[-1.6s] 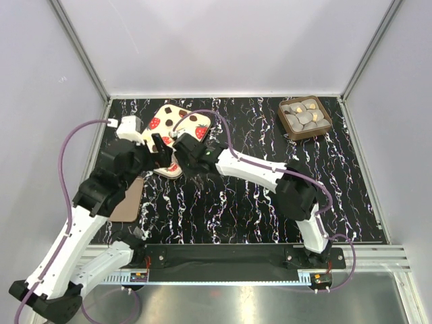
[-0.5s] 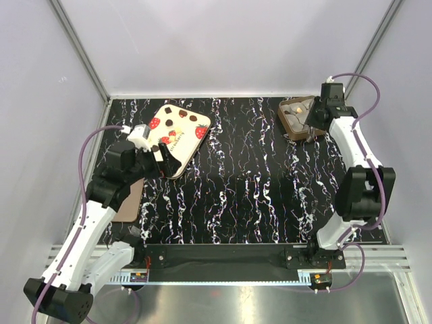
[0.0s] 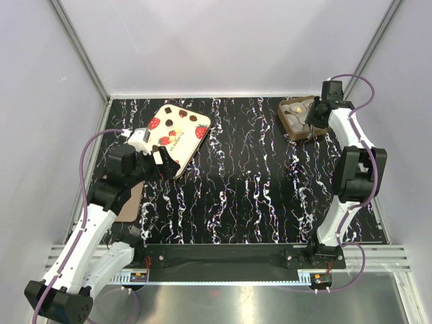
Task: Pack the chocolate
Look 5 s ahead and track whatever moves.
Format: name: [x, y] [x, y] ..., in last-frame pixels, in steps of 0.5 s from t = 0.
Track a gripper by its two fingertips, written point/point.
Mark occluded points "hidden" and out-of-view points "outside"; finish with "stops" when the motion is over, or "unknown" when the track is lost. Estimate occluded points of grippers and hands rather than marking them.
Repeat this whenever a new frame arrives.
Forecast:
metal tongs: [311, 123] [310, 123] [309, 122] [278, 120] [206, 125] [192, 136] [189, 141] [192, 137] [207, 126] [246, 128] [285, 129]
robot's right gripper: [308, 123]/[313, 125] [305, 126]/[310, 128] [304, 126]/[311, 129] [290, 117]/[298, 120] [199, 131]/[207, 129] [189, 140]/[197, 138] [189, 146]/[196, 143] [194, 145]/[199, 143] [212, 120]/[217, 119] [284, 120]/[290, 121] [297, 129]/[302, 131]

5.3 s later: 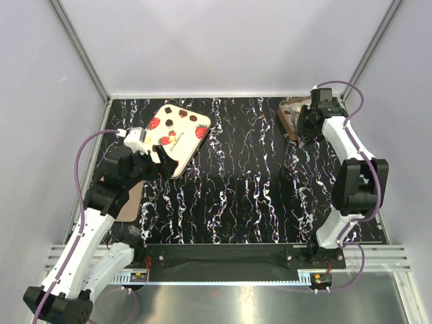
metal tongs: [298, 130] [296, 132] [296, 131] [298, 124] [256, 124] [212, 133] [190, 141] [185, 147] [194, 141] [205, 130] [275, 114]
robot's right gripper: [296, 133]/[301, 134] [293, 133]/[299, 135] [292, 131]/[299, 133] [294, 126]/[303, 129] [259, 120]/[268, 121] [202, 145]/[209, 144] [187, 149]/[194, 146] [186, 156]/[194, 152] [189, 156]/[195, 153] [202, 138]/[208, 136] [276, 115]/[282, 115]

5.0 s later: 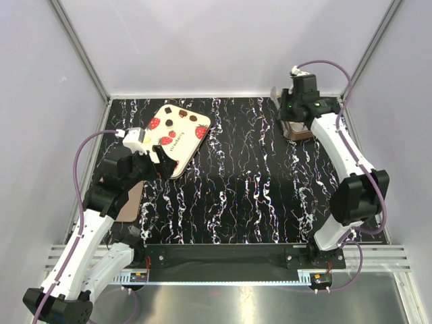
metal tongs: [281, 113] [320, 129] [323, 132] [321, 132] [321, 132] [322, 132] [321, 131] [323, 123] [278, 122] [223, 126] [208, 129]
robot's right gripper: [279, 115]/[285, 116] [317, 129]/[323, 131] [319, 134]/[325, 136] [318, 135]/[324, 137] [319, 134]/[325, 136] [320, 133]/[327, 135] [318, 133]/[327, 136] [318, 126]/[326, 129] [267, 117]/[275, 119] [219, 133]/[226, 132] [204, 132]/[212, 130]

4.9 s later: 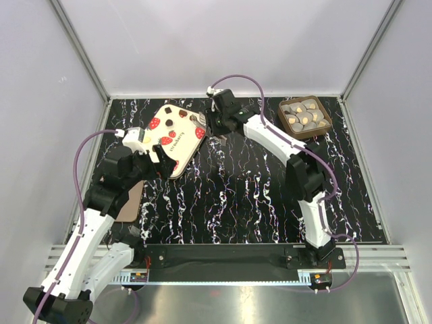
metal tongs: [209, 130] [206, 129] [204, 129] [203, 130] [201, 130] [202, 131] [223, 118] [284, 122] [314, 128] [315, 134] [314, 136]
brown oval chocolate: [193, 118] [193, 118] [193, 118] [192, 118] [188, 119] [187, 120] [207, 103] hidden hidden hidden hidden
robot's right gripper: [207, 134]/[215, 132] [204, 133]/[211, 129] [205, 136]/[212, 132] [205, 137]/[211, 133] [204, 137]/[209, 135] [205, 139]/[209, 137] [225, 122]/[230, 121] [301, 123]/[306, 124] [314, 134]/[319, 136] [313, 137]/[318, 138] [311, 137]/[318, 139]

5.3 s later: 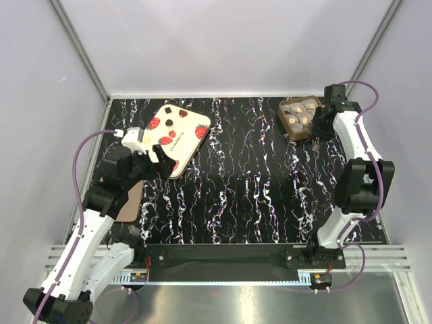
metal tongs: [314, 136] [313, 128] [239, 126] [188, 126] [186, 131] [186, 135] [186, 138] [188, 127] [221, 127] [289, 123] [307, 131]
dark round chocolate: [169, 123] [169, 123] [169, 123] [169, 123] [169, 123] [170, 123] [171, 123] [171, 112] [180, 113] hidden hidden
robot's right gripper: [311, 137]/[318, 140] [307, 134]/[314, 136] [228, 130]/[235, 130] [185, 129]/[192, 127] [183, 137]/[191, 133] [183, 138]/[190, 135] [188, 146]/[193, 143] [187, 132]/[192, 129] [214, 136]/[219, 134] [290, 126]/[297, 127] [304, 135]/[310, 137]

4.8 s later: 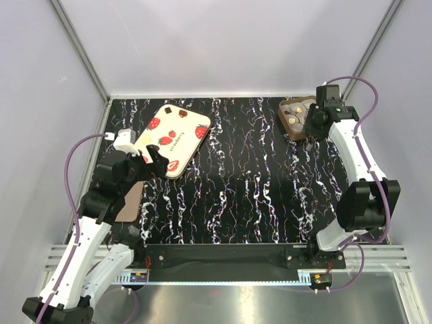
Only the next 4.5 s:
metal tongs: [308, 130] [305, 134] [302, 138] [301, 138] [300, 137] [300, 133] [301, 125] [287, 131] [252, 157] [246, 177]
robot's left gripper: [145, 162]/[167, 159] [145, 163]/[168, 160] [145, 163]/[168, 160] [145, 163]/[168, 160] [145, 163]/[168, 160] [145, 163]/[168, 160] [145, 163]/[168, 160] [147, 163]/[169, 160] [151, 156]/[173, 154] [143, 160]/[167, 155]
robot's right gripper: [305, 133]/[312, 135] [302, 137]/[309, 139] [299, 141]/[305, 143] [297, 140]/[304, 142] [297, 138]/[304, 140] [297, 136]/[306, 138] [298, 133]/[307, 135] [281, 128]/[290, 130] [246, 160]/[255, 159] [241, 177]/[254, 176]

